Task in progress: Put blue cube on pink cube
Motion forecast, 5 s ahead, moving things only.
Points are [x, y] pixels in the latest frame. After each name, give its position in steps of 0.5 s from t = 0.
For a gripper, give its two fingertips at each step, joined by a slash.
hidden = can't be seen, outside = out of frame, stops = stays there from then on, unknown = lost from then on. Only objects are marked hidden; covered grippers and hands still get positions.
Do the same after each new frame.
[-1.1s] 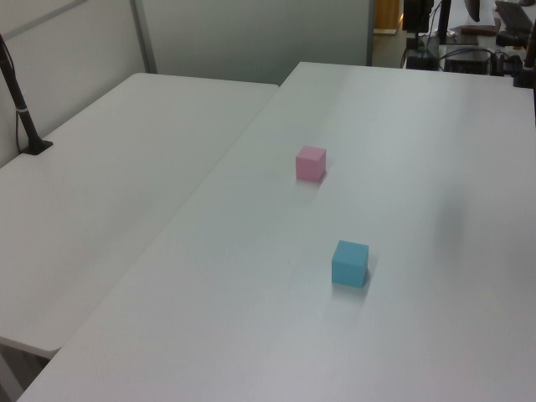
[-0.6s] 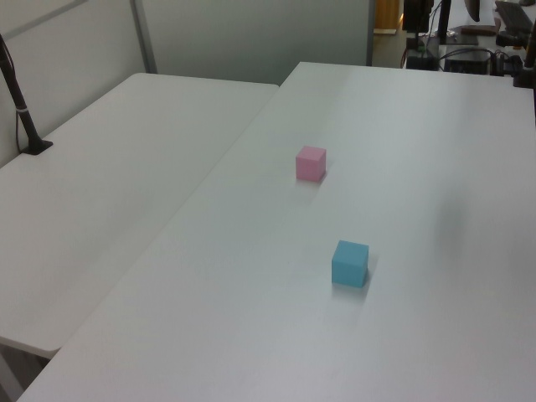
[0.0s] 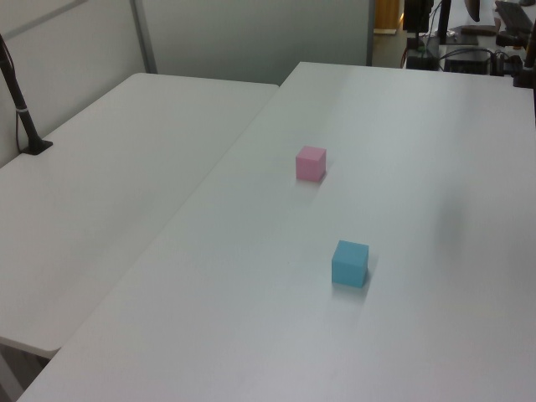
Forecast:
blue cube: [350, 264] [350, 264] [350, 264] [350, 264] [350, 264] [350, 264] [350, 264] [350, 264] [349, 266] [353, 222] [362, 153]
gripper: [423, 32]/[413, 48] [418, 37]/[410, 53] [408, 58]/[402, 76] [396, 86]/[384, 107] [379, 127]/[365, 150] [362, 199]/[349, 226] [366, 226]/[355, 255] [358, 245]/[347, 274] [355, 257]/[348, 276] [359, 221]/[351, 239] [372, 136]/[365, 153]

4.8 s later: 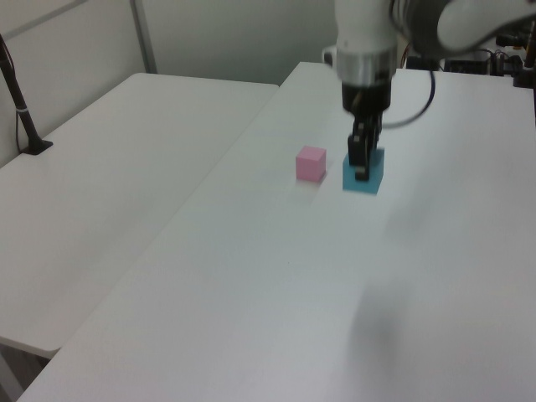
blue cube: [363, 170] [359, 124] [360, 94] [351, 87] [331, 110] [317, 134] [313, 141] stops
gripper: [370, 159]/[363, 177] [366, 117]/[359, 132] [362, 83]/[354, 94] [365, 77]/[358, 88] [333, 107]/[325, 119] [323, 130]/[315, 142] [319, 137]/[310, 149] [320, 135]/[306, 152] [318, 119]/[302, 136] [367, 49]/[352, 64] [400, 38]/[387, 54]

